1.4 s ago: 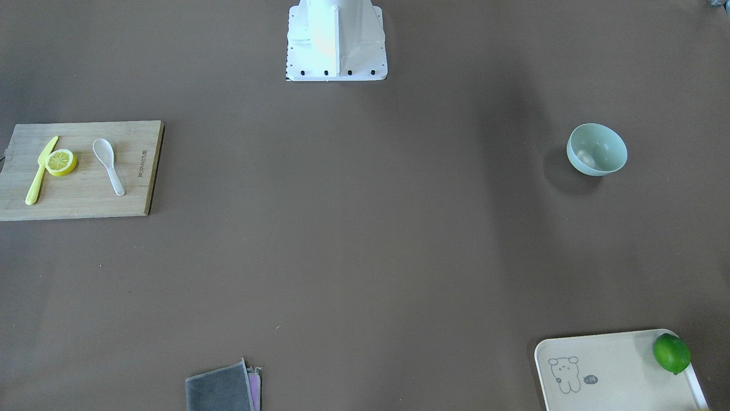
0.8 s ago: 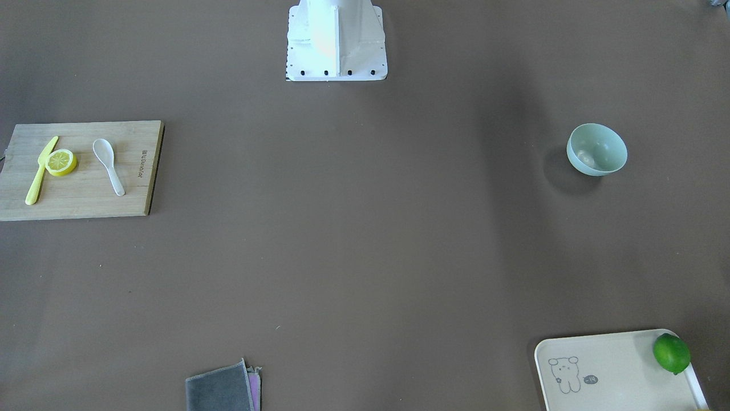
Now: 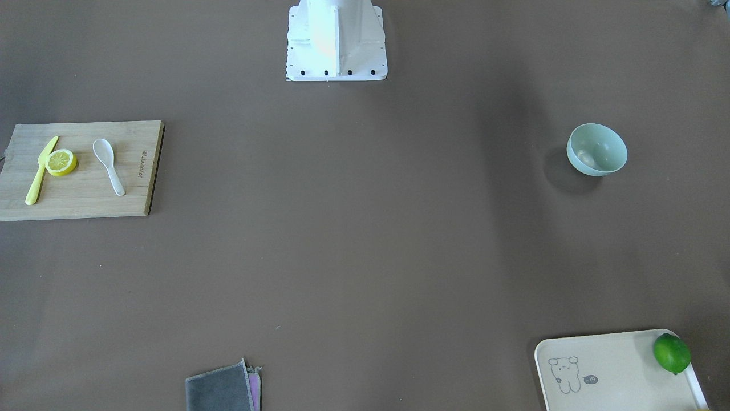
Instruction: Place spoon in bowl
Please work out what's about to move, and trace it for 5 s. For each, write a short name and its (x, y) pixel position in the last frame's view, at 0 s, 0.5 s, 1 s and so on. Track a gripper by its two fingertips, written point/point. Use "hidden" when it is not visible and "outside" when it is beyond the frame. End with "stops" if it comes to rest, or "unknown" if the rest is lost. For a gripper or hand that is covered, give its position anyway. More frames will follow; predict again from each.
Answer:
pale green bowl: (597, 150) (597, 150) (597, 150) (597, 150) (597, 150) (597, 150) (597, 150) (597, 150) (597, 150) (597, 150) (557, 159)
robot's left gripper: outside outside outside outside outside/(727, 140) (729, 157)/(689, 147) (687, 170)/(651, 157) (657, 169)/(623, 154) (643, 167)/(611, 153) (632, 166)/(608, 154) (602, 145)/(600, 144)
robot's right gripper: outside outside outside outside outside outside outside outside (23, 173)/outside (43, 174)/outside (45, 174)/outside

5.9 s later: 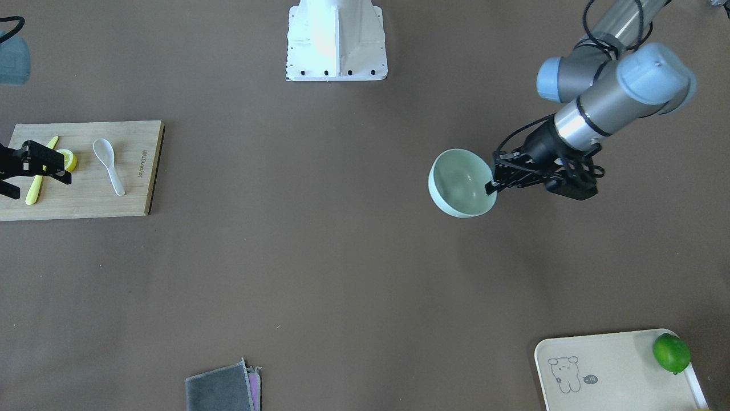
pale green bowl: (463, 183) (418, 187) (372, 191) (340, 194) stops
white spoon: (108, 164) (108, 164) (108, 164) (108, 164) (108, 164) (108, 164) (108, 164) (108, 164) (108, 164) (111, 165) (150, 169)
robot's left gripper: (492, 189)/(490, 188) (395, 195)/(393, 195) (377, 197)/(375, 196) (395, 190)/(369, 187) (464, 177)/(420, 170) (485, 179)/(438, 168) (493, 185)/(446, 175) (498, 186)/(452, 177) (515, 186)/(469, 178) (629, 198)/(579, 186) outside/(704, 184)
robot's right gripper: (69, 180)/(21, 194) (70, 184)/(22, 197) (71, 187)/(23, 201) (77, 188)/(30, 201) (122, 186)/(78, 201) (125, 174)/(84, 192) (133, 169)/(94, 186) (129, 172)/(101, 183) (120, 177)/(112, 180) (124, 176)/(117, 179) (141, 175)/(133, 179)

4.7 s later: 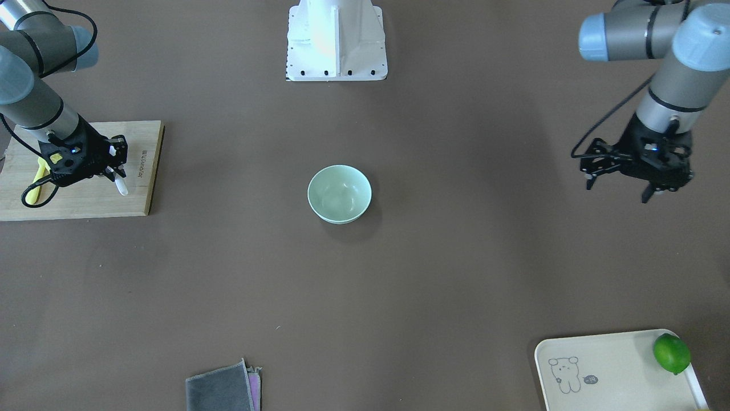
white spoon: (113, 166) (181, 171) (249, 177) (305, 167) (325, 173) (334, 186) (338, 194) (341, 202) stops
robot's left gripper: (698, 203)/(645, 189) outside outside outside outside/(726, 150) outside/(725, 151) outside/(725, 151) outside/(725, 151) outside/(725, 150) outside outside
robot's right gripper: (129, 173)/(122, 177) (164, 183)/(156, 187) (254, 190)/(245, 193) (319, 177)/(310, 179) (339, 182)/(330, 184) (347, 197)/(338, 199) (348, 210)/(340, 211) (362, 209)/(331, 215) (311, 197)/(260, 206) (101, 201)/(41, 215) outside

